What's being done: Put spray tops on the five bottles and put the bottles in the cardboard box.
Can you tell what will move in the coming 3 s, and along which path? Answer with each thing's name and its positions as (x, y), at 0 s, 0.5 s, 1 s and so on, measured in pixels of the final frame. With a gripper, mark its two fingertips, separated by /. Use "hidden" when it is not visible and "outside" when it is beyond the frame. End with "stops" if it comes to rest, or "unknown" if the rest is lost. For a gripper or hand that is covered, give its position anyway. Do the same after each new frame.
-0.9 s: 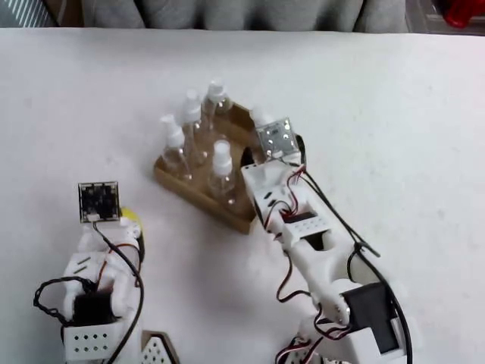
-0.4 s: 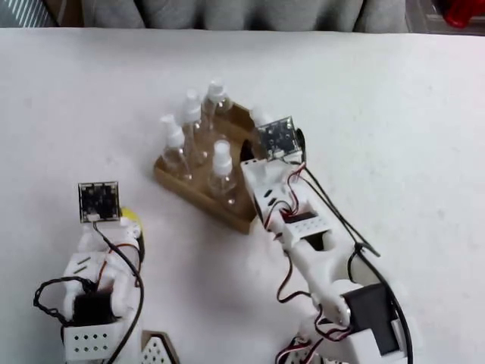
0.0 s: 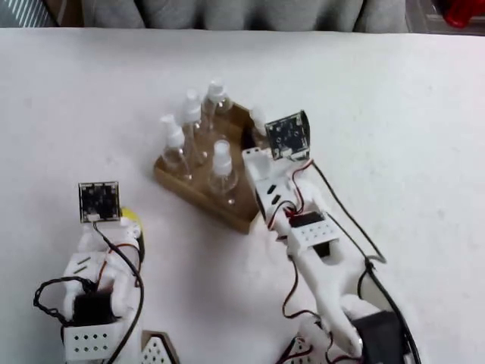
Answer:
left gripper: (113, 210)/(121, 207) (113, 210)/(121, 207) (113, 210)/(121, 207) (112, 210)/(120, 207) (110, 210)/(118, 207) (115, 228)/(123, 225) (113, 248)/(121, 245)
right gripper: (246, 126)/(302, 110) (255, 105)/(319, 90) (271, 122)/(300, 111) (275, 152)/(296, 144) (279, 183)/(293, 178) (280, 238)/(289, 232) (280, 263)/(288, 256)

